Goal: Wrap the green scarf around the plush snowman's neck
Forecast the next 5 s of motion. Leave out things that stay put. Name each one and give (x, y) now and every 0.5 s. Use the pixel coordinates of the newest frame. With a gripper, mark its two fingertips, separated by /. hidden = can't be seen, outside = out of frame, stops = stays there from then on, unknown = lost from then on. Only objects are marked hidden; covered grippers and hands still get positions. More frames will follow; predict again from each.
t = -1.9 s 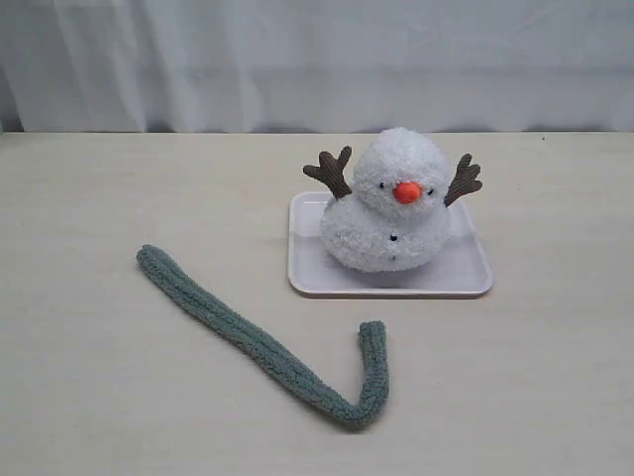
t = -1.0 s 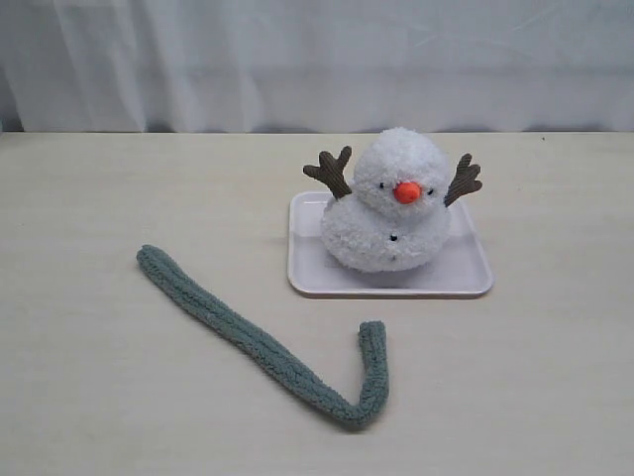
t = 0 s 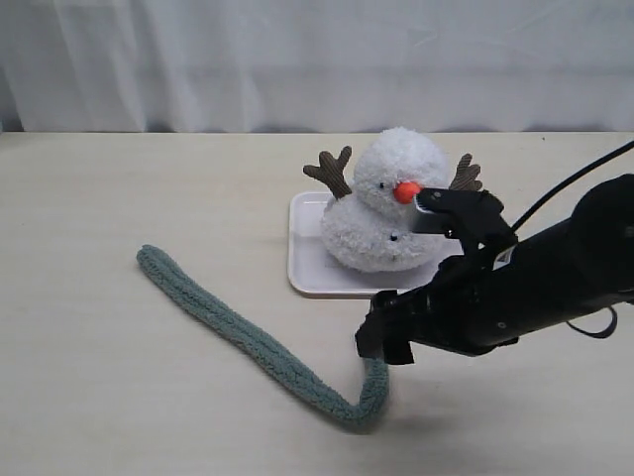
green scarf: (275, 353) (275, 353) (275, 353) (275, 353) (294, 341) (389, 280) (483, 220) (537, 205) (377, 164) (356, 156) (350, 155)
robot's right gripper: (359, 346)/(436, 337) (352, 357)/(425, 354) (342, 350)/(409, 347) (351, 376)/(403, 372) (371, 389)/(384, 389) (371, 310)/(375, 310) (452, 63)/(457, 62) outside outside outside outside

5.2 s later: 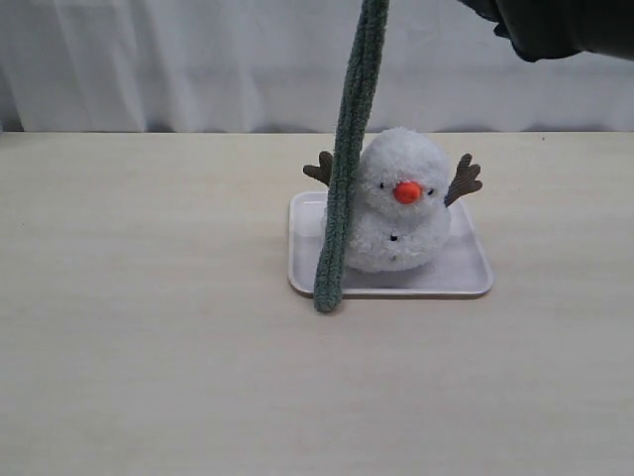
green scarf: (348, 155) (350, 163) (357, 167) (361, 173) (363, 180) (363, 181) (369, 184) (376, 186) (383, 187) stops
robot's right gripper: outside outside (434, 51)/(438, 49) (445, 94)/(449, 92) (458, 152)/(462, 150) (455, 157)/(461, 153) (432, 200)/(465, 170) (416, 239)/(454, 190) (451, 97)/(523, 71) (513, 202)/(572, 180) (451, 209)/(496, 190)

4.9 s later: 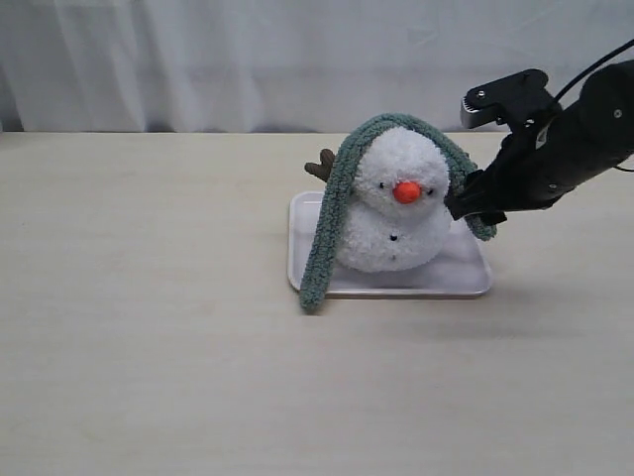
robot's right gripper: (462, 213)/(508, 194) (445, 215)/(476, 200) (467, 192)/(470, 190) (494, 220)/(498, 218) (465, 254)/(468, 253) (444, 245)/(453, 243) (427, 260)/(469, 253) (468, 180)/(510, 166) (428, 113)/(464, 101) (398, 132)/(427, 118) (408, 131)/(412, 129)

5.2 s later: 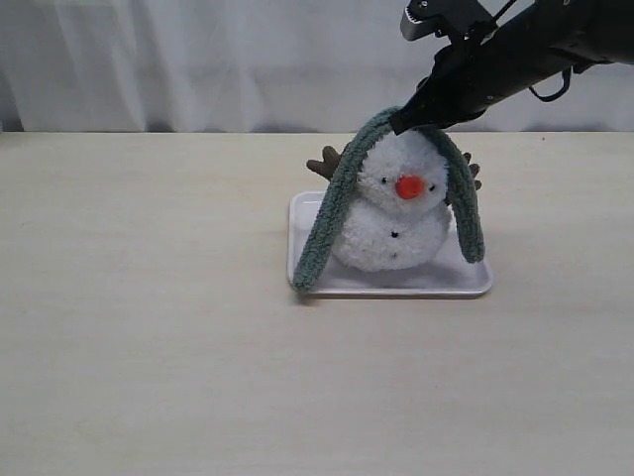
green scarf: (388, 183) (388, 182) (386, 198) stops
robot's left gripper: outside outside outside outside outside outside outside outside (267, 146)/(267, 146) (326, 170)/(355, 213) (338, 199)/(361, 232)
robot's right gripper: (409, 122)/(412, 120) (407, 124)/(410, 123) (403, 149)/(406, 148) (400, 152)/(415, 147) (422, 108)/(441, 103) (443, 145)/(447, 144) (437, 129)/(441, 128) (437, 111)/(440, 111) (436, 100)/(440, 99) (429, 120)/(432, 119) (419, 140)/(422, 140)

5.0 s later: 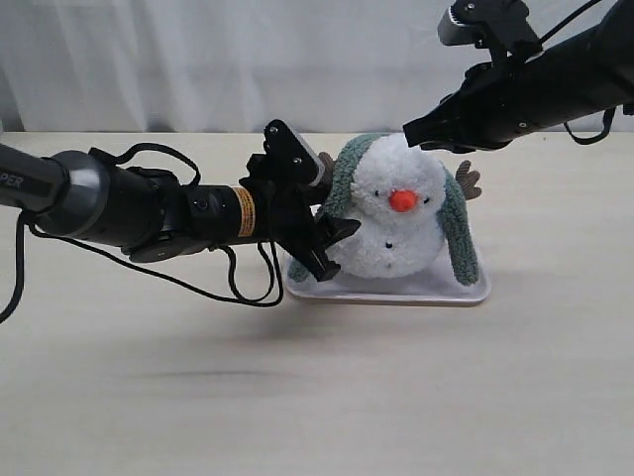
green scarf: (382, 200) (389, 204) (403, 211) (403, 214) (402, 216) (405, 216) (409, 217) (411, 218) (416, 227) (413, 235) (407, 244)
white plush snowman: (388, 207) (393, 211) (406, 217) (407, 219) (407, 217) (407, 214) (407, 213) (407, 213) (408, 217) (408, 219) (410, 223)
white rectangular tray: (385, 251) (387, 252) (394, 255) stops
robot's left gripper: (338, 199)/(361, 232) (356, 211)/(357, 212) (379, 228)/(380, 229) (353, 243)/(354, 244) (345, 250)/(346, 251) (369, 234)/(370, 235) (369, 232)/(370, 233) (368, 227)/(369, 228) (372, 216)/(373, 216) (377, 229)/(378, 230) (388, 252)/(388, 253)
robot's right gripper: (419, 140)/(422, 140) (413, 144)/(416, 143) (408, 148)/(411, 147) (407, 152)/(410, 151) (410, 151)/(413, 150) (478, 173)/(512, 160) (463, 232)/(495, 208) (476, 245)/(478, 243) (480, 282)/(483, 281) (467, 287)/(470, 286) (448, 277)/(451, 276)

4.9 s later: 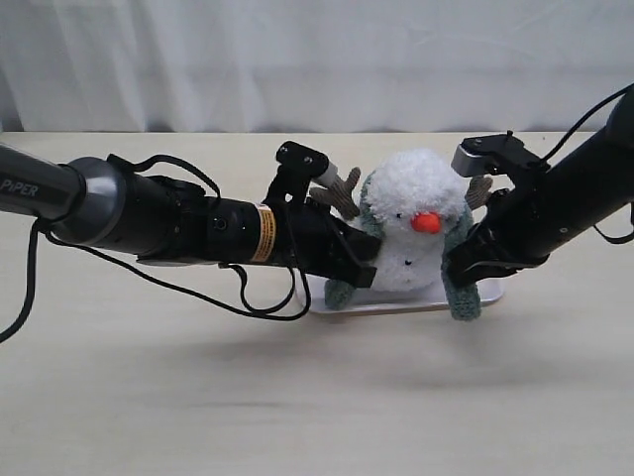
white rectangular tray: (396, 257) (400, 262) stops
robot's left gripper: (381, 254)/(382, 254) (394, 254)/(395, 254) (395, 264)/(419, 280) (403, 268)/(430, 290) (420, 268)/(448, 290) (418, 274)/(445, 296) (405, 269)/(432, 291) (346, 295)/(359, 328) (323, 289)/(323, 289) (317, 281)/(317, 281) (335, 294)/(335, 294)
robot's right gripper: (451, 279)/(454, 278) (438, 288)/(441, 288) (405, 286)/(431, 280) (420, 299)/(448, 291) (404, 300)/(437, 289) (392, 308)/(426, 290) (409, 311)/(412, 310) (410, 297)/(414, 295) (409, 285)/(413, 284) stops

